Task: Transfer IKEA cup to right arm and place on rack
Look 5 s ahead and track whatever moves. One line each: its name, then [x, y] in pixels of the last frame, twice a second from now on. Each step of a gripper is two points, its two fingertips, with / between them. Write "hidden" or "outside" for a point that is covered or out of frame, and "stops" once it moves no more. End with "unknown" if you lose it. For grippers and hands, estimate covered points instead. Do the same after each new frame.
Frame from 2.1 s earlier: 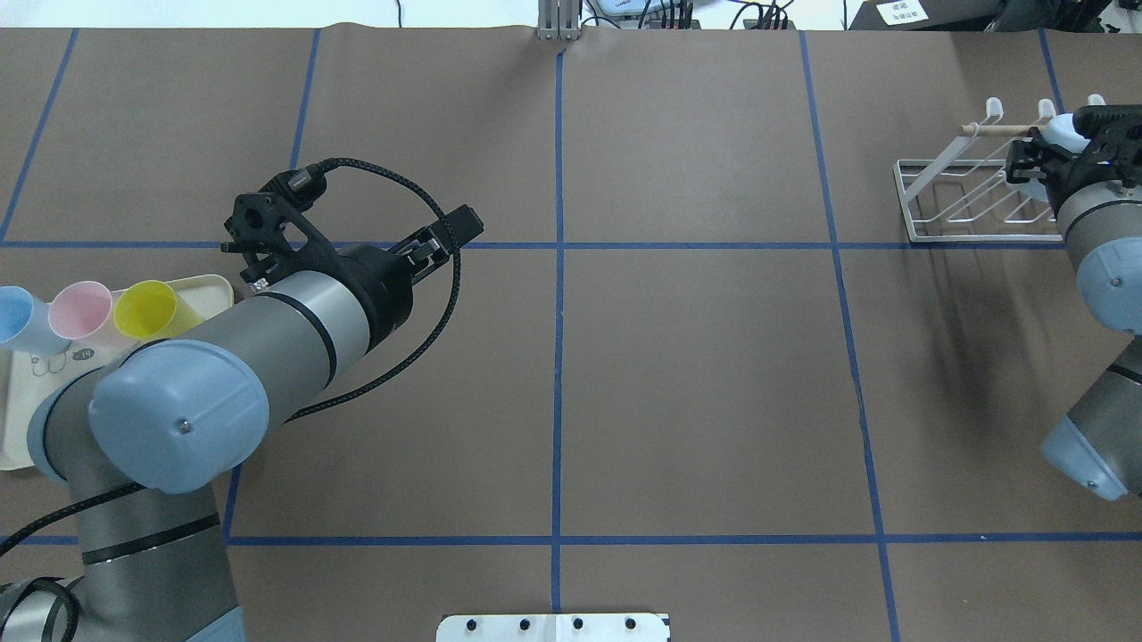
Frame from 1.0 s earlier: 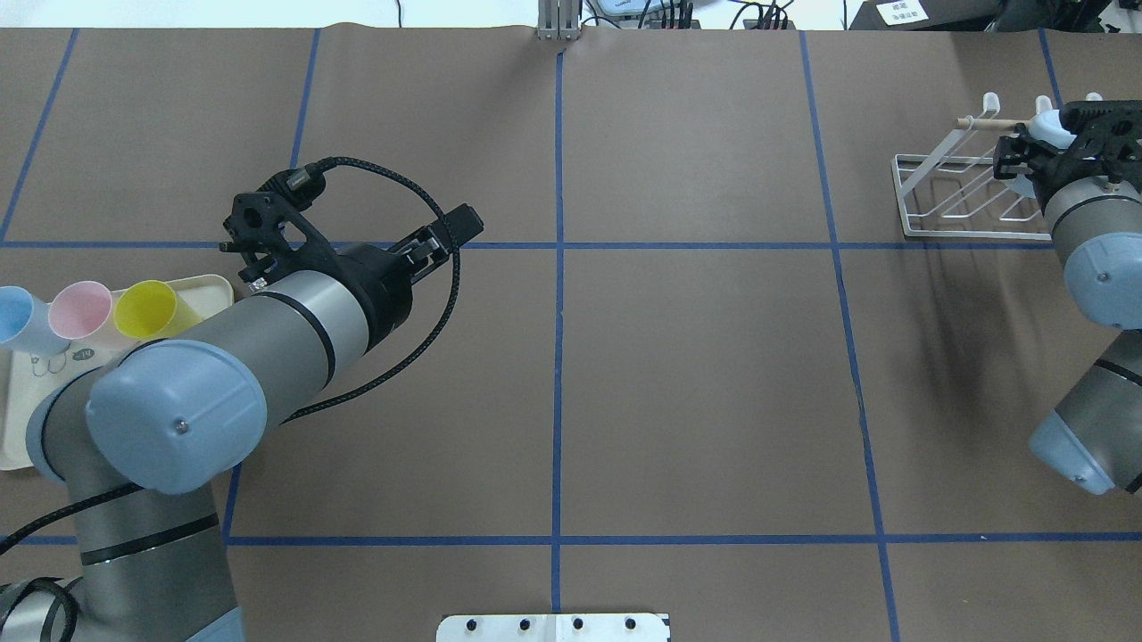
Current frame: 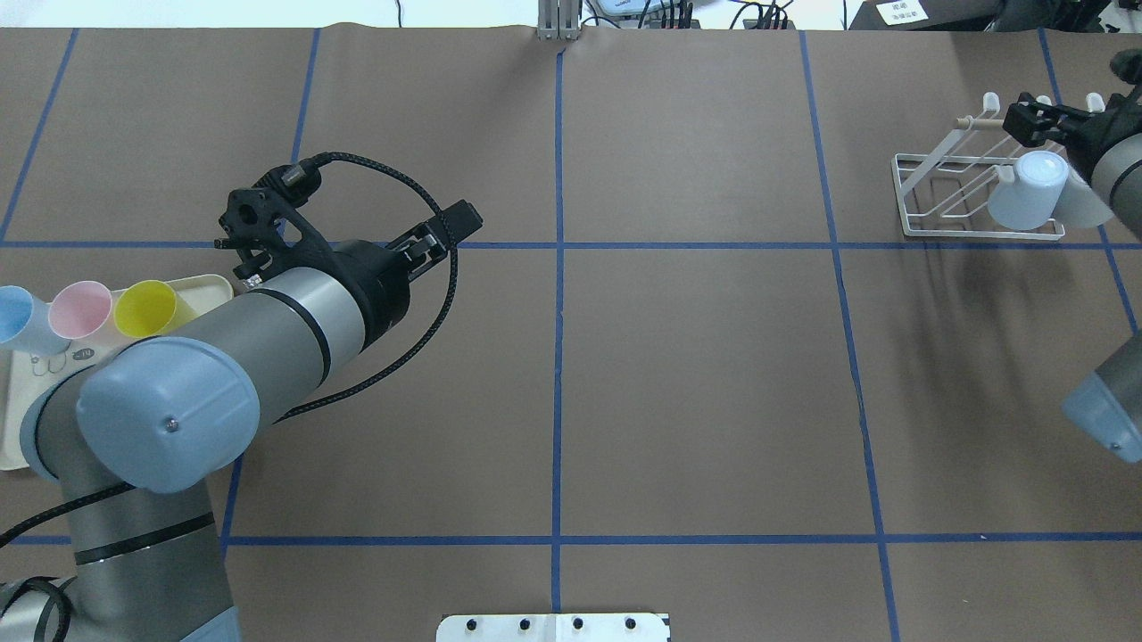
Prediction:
white cup: hidden [159, 389] [159, 389] [159, 389] [159, 389] [159, 389] [159, 389] [130, 373] [96, 353] [159, 251] [247, 132]
robot's left gripper: [411, 256]/[472, 215] [356, 234]/[422, 194] [167, 240]/[248, 223] [57, 329]/[141, 319] [73, 367]/[150, 350] [82, 397]/[158, 383] [100, 404]/[147, 395] [122, 405]/[129, 404] [61, 382]/[63, 381] [97, 262]/[99, 260] [225, 163]/[227, 161]
robot's right gripper: [1024, 100]/[1107, 101] [1038, 61]/[1112, 71] [931, 43]/[982, 79] [813, 61]/[858, 108] [785, 77]/[830, 124] [781, 81]/[827, 127] [781, 82]/[826, 128] [781, 82]/[827, 128] [779, 83]/[825, 129] [772, 86]/[816, 134] [727, 70]/[764, 132]

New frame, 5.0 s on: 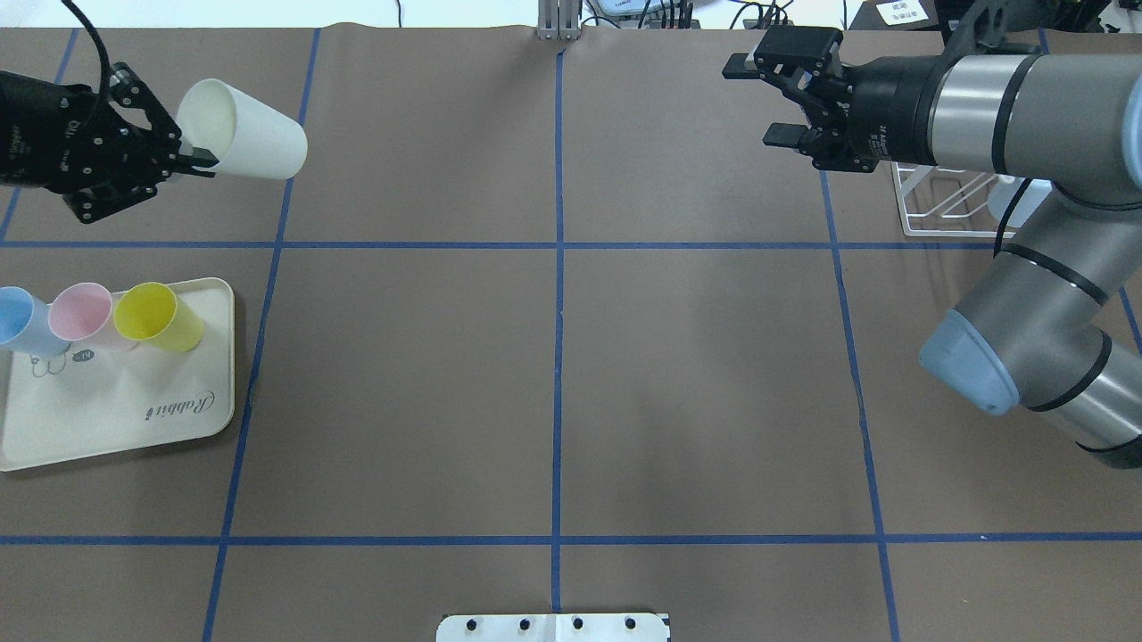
white cup: [243, 132] [335, 133] [427, 134] [514, 137] [538, 155] [563, 173] [570, 178] [571, 177] [583, 161] [615, 121] [730, 71]
robot's left gripper: [219, 165]/[220, 163] [388, 142]/[389, 139] [438, 128]/[438, 125] [512, 184]/[511, 181] [550, 210]/[549, 207] [568, 217]/[568, 215] [570, 220]/[570, 217] [570, 219]/[569, 217] [573, 219]/[572, 214] [568, 249]/[548, 172] [538, 260]/[527, 183]
robot's right gripper: [729, 70]/[766, 132] [685, 65]/[711, 136] [650, 76]/[664, 153] [614, 91]/[627, 169] [585, 101]/[602, 178] [567, 122]/[584, 197] [565, 125]/[582, 199] [570, 118]/[586, 193] [568, 124]/[582, 184] [608, 73]/[618, 131] outside/[739, 38]

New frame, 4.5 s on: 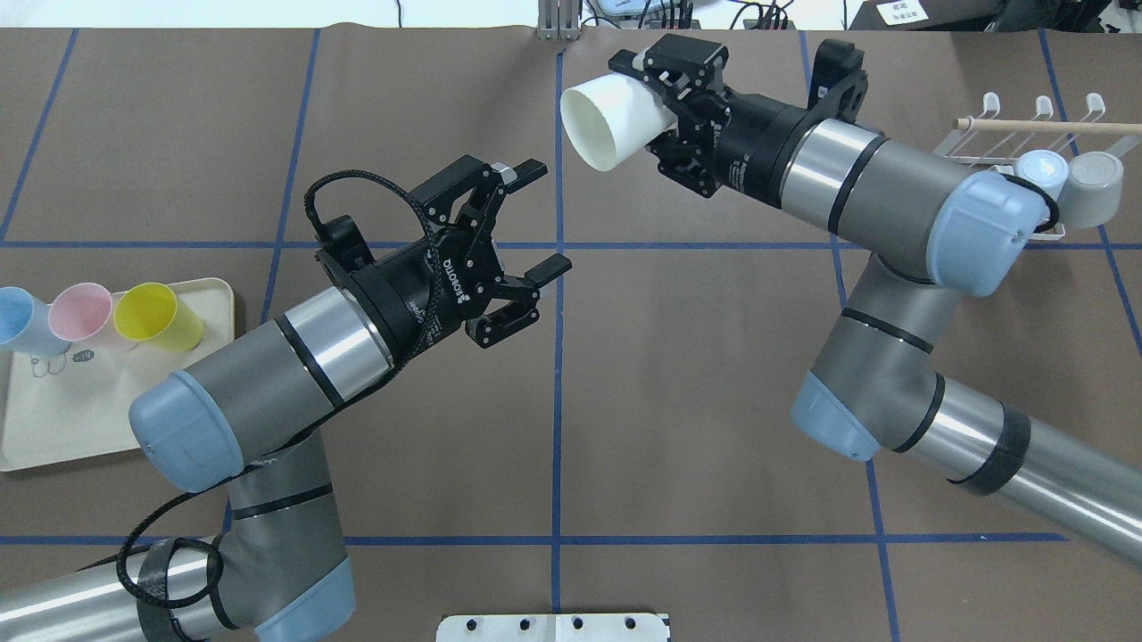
white cup: [617, 118] [740, 67] [863, 17] [923, 59] [979, 106] [1001, 125] [1008, 135] [1009, 145] [996, 155] [994, 163] [993, 172]
robot's left gripper: [566, 251]/[545, 172] [536, 261]/[527, 185] [484, 258]/[512, 194] [399, 251]/[459, 204] [366, 256]/[432, 215] [367, 263]/[433, 223] stops
robot's right gripper: [616, 63]/[625, 121] outside/[751, 34] outside [956, 11]/[1013, 26] [960, 82]/[1020, 88] [984, 100]/[1048, 102] [995, 111]/[1059, 113] [991, 121]/[1054, 122] [975, 133]/[1036, 134] [973, 141]/[1034, 141] [972, 142]/[1032, 142]

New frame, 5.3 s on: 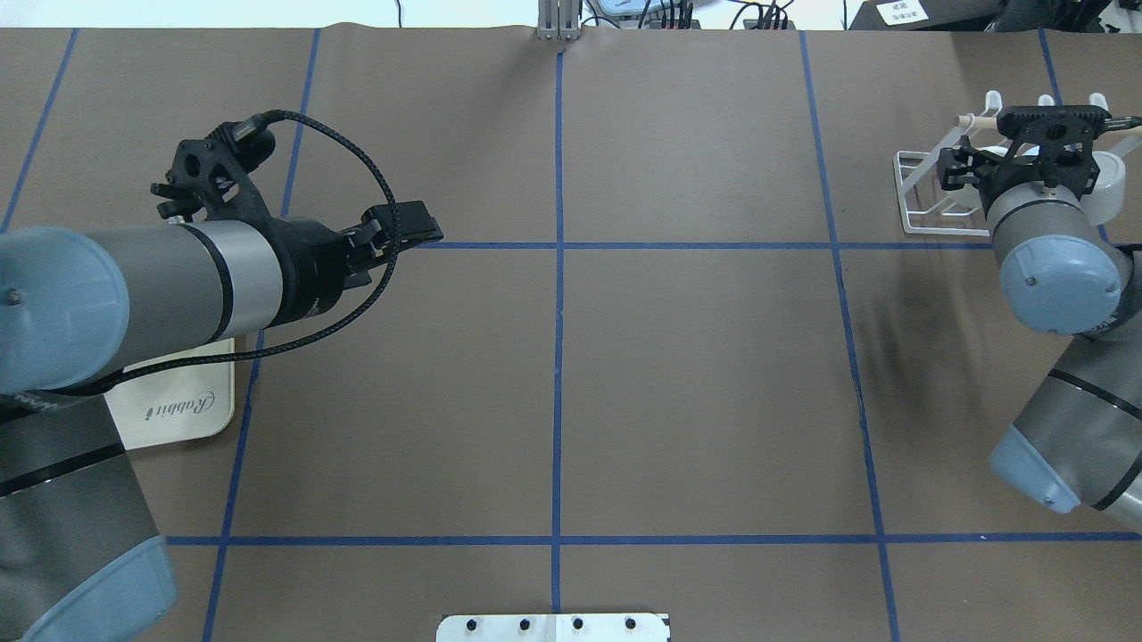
robot's left gripper: [369, 270]/[434, 230] [369, 271]/[435, 231] [369, 269]/[434, 229] [334, 229]/[402, 191] [162, 179]/[243, 161] outside/[35, 237] outside outside outside outside/[7, 316] outside/[6, 328]
robot's right gripper: [968, 142]/[1037, 142] [963, 142]/[1045, 142] [964, 127]/[1047, 127] [1013, 77]/[1101, 76] [1046, 64]/[1134, 59] [1037, 91]/[1112, 92] [1030, 101]/[1101, 104] [1028, 103]/[1099, 107] stops

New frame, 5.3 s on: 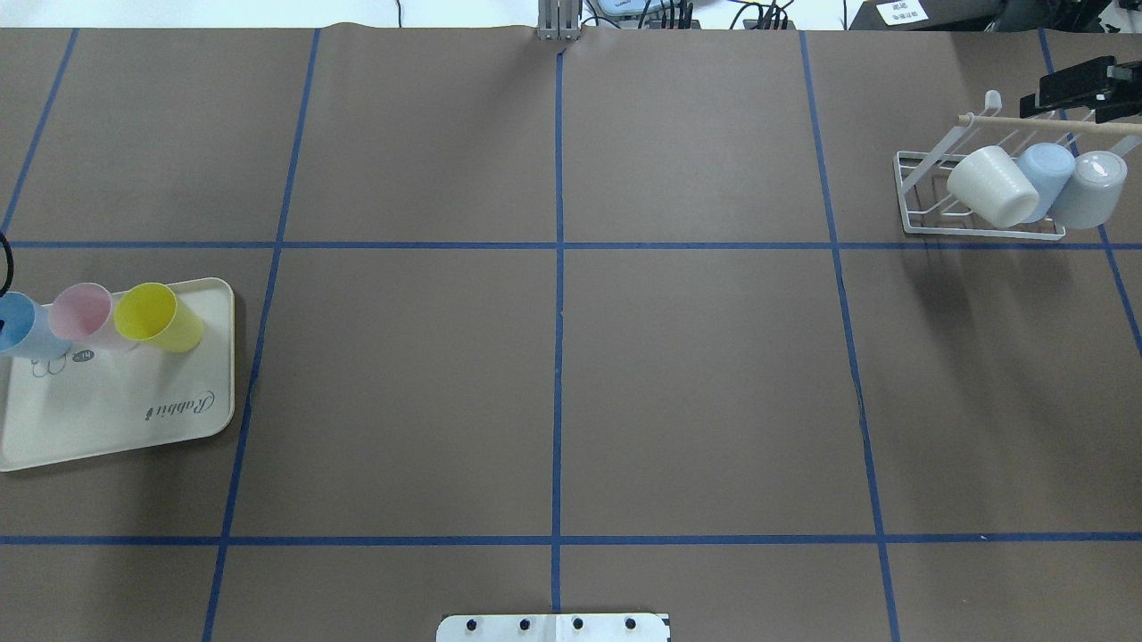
blue cup: [27, 326] hidden hidden [71, 35] [261, 49] [410, 76] [464, 90] [483, 122] [514, 149] [536, 164] [542, 168]
robot's left gripper: outside outside outside [17, 37]/[20, 36] [262, 82]/[263, 80] [425, 124]/[426, 121] [469, 128]/[468, 126] [494, 159]/[493, 157] [527, 187]/[526, 184] [552, 201]/[550, 198] [553, 204]/[552, 201]
robot's right gripper: [1023, 110]/[1092, 114] [1018, 109]/[1086, 113] [1008, 116]/[1074, 122] [965, 82]/[1025, 107] [859, 60]/[910, 105] [739, 77]/[774, 138] [603, 120]/[632, 188] [544, 117]/[573, 191] stops

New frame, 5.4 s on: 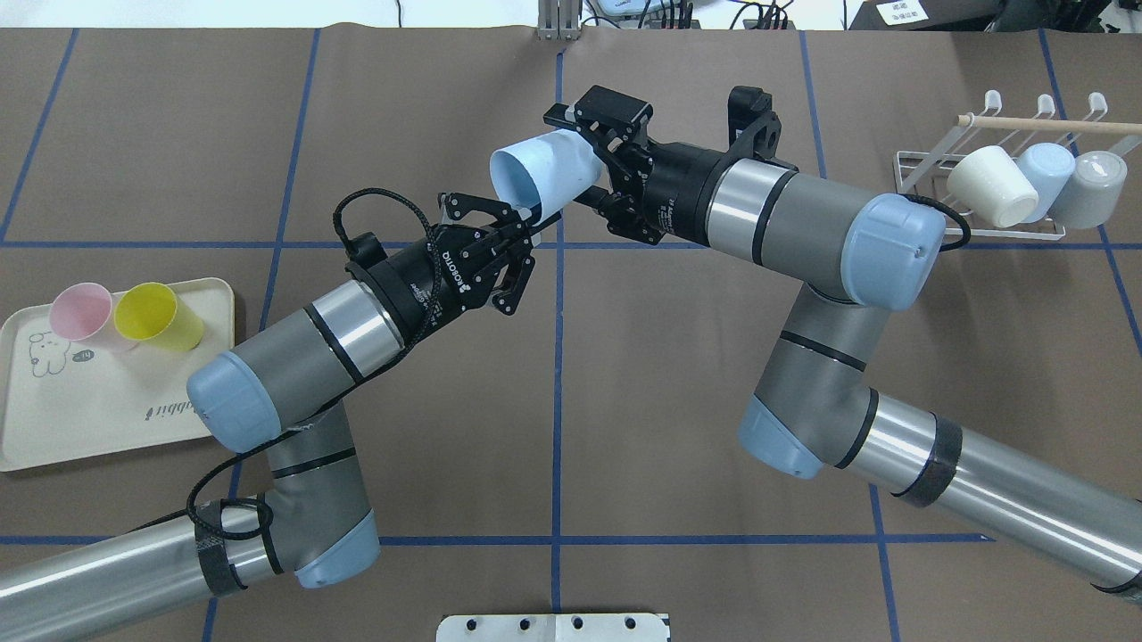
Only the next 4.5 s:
blue cup: [546, 171] [546, 175] [546, 178] [563, 160] [673, 49] hidden hidden [1119, 43] [1119, 50] [1119, 62]
robot's left gripper: [556, 209]/[555, 206] [562, 209]/[561, 207] [569, 218]/[566, 208] [570, 248]/[542, 179] [562, 245]/[531, 166] [551, 246]/[539, 175] [518, 252]/[532, 191] [477, 230]/[510, 167] [470, 229]/[505, 166] [467, 232]/[502, 169]
robot's right gripper: [551, 117]/[573, 187] [551, 117]/[573, 187] [551, 121]/[572, 185] [562, 114]/[578, 163] outside/[686, 52] outside outside outside [1132, 1]/outside [1121, 11]/outside

